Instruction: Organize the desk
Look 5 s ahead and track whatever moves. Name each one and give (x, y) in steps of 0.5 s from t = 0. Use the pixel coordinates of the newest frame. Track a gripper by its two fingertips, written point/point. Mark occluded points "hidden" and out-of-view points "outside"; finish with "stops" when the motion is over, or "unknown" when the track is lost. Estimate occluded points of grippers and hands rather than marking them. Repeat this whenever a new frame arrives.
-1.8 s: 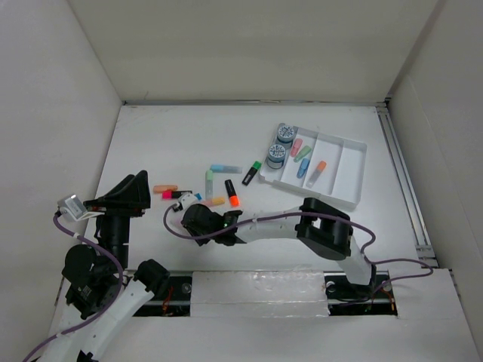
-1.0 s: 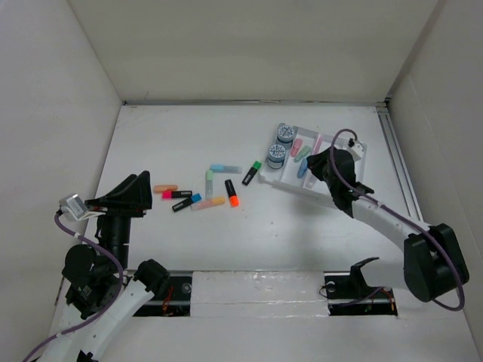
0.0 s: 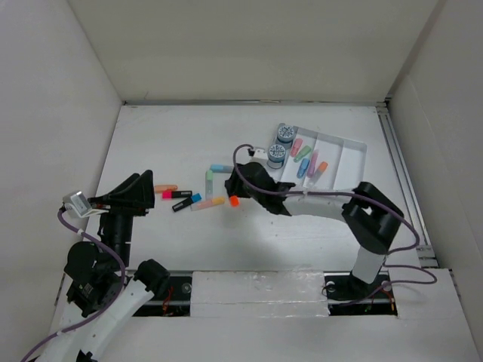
pastel green highlighter: (209, 185) (209, 185) (209, 185) hidden (250, 148) (305, 160) (319, 168) stops
pastel blue highlighter: (226, 169) (226, 169) (226, 169) (226, 169) (226, 169) (226, 169) (226, 169) (226, 169) (226, 169) (226, 168) (234, 161)
robot's right gripper: (228, 181)/(239, 183) (225, 190)/(240, 190) (208, 182)/(224, 181) (216, 182)/(222, 182) (250, 141)/(255, 143) (327, 152)/(330, 157) (319, 151)/(321, 153) (229, 167)/(245, 165) (224, 170)/(243, 163) (221, 170)/(239, 160) (229, 169)/(234, 167)

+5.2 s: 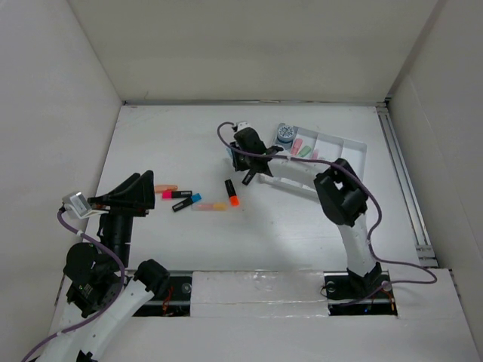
pastel blue highlighter: (239, 158) (308, 142) (329, 149) (328, 150) (328, 150) (328, 150) (328, 150) hidden (328, 150) stops
pastel yellow-orange highlighter: (209, 207) (209, 207) (209, 207) (209, 207) (209, 207) hidden (257, 196) (321, 154) (325, 164) stops
robot's right gripper: (235, 162)/(241, 160) (306, 127)/(310, 130) (327, 145)/(333, 157) (223, 177)/(234, 176) (204, 204)/(221, 195) (208, 208)/(213, 205) (241, 187)/(247, 186) (329, 150)/(333, 154) (303, 149)/(303, 149) (214, 173)/(225, 174) (227, 185)/(238, 186)

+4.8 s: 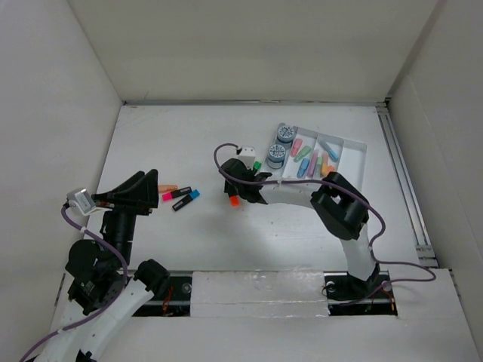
black highlighter with orange cap: (232, 193) (232, 192) (284, 157) (335, 166) (347, 176) (340, 181) stops
black highlighter with green cap: (251, 173) (251, 173) (251, 173) (251, 173) (251, 173) (250, 173) (249, 173) hidden (239, 189) hidden (251, 190)
robot's right gripper: (229, 182)/(240, 183) (229, 187)/(234, 187) (280, 151)/(286, 154) (354, 167)/(355, 173) (351, 153)/(353, 166) (256, 161)/(264, 165) (243, 173)/(256, 178) (242, 172)/(249, 175) (235, 192)/(248, 195) (236, 180)/(249, 183) (243, 183)/(248, 184)

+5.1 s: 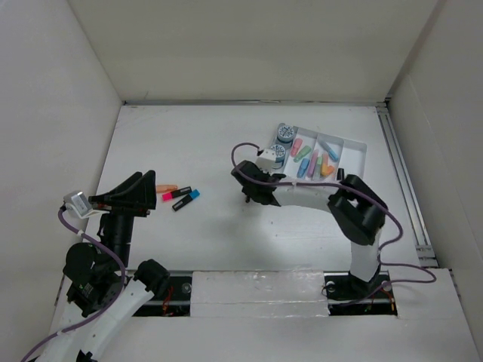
black highlighter with green cap: (251, 190) (256, 193) (256, 193) hidden hidden (329, 149) (351, 167) hidden (356, 173) stops
robot's right gripper: (251, 181)/(254, 182) (342, 160)/(343, 162) (267, 179)/(279, 183) (252, 191)/(266, 192) (252, 190)/(259, 190) (326, 147)/(330, 152) (350, 159)/(354, 170) (285, 163)/(285, 163) (195, 191)/(210, 185) (182, 197)/(203, 192) (173, 201)/(195, 197)

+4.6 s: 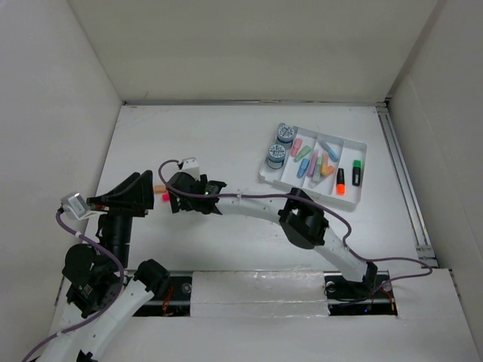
robot's right gripper: (177, 201)/(199, 196) (171, 199)/(194, 195) (191, 192)/(205, 189) (202, 194)/(217, 191) (216, 195)/(223, 193) (323, 155)/(328, 161) (357, 166)/(360, 176) (311, 159)/(312, 159) (195, 183)/(200, 183) (167, 189)/(167, 189) (165, 190)/(165, 190)

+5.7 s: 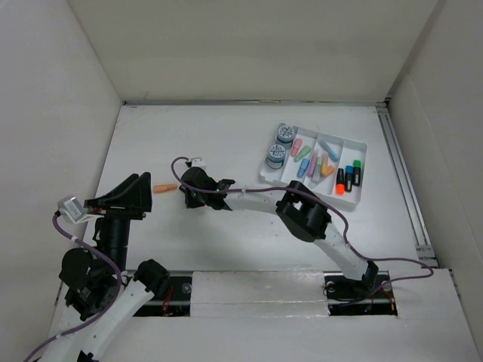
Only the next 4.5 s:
black highlighter with pink cap: (191, 195) (192, 194) (192, 194) hidden (234, 164) (324, 151) (338, 170) (341, 175) stops
robot's left gripper: (138, 171)/(147, 170) (138, 171)/(147, 170) (138, 171)/(147, 170) (138, 171)/(147, 170) (137, 172)/(147, 171) (138, 172)/(147, 171) (145, 170)/(155, 169) (147, 169)/(157, 169) (140, 171)/(149, 170) (136, 172)/(145, 171)
robot's right gripper: (187, 200)/(187, 200) (180, 188)/(195, 185) (182, 194)/(198, 189) (195, 191)/(202, 189) (220, 174)/(227, 174) (328, 148)/(332, 153) (345, 164)/(349, 172) (303, 153)/(303, 153) (183, 183)/(195, 179) (162, 179)/(180, 170)

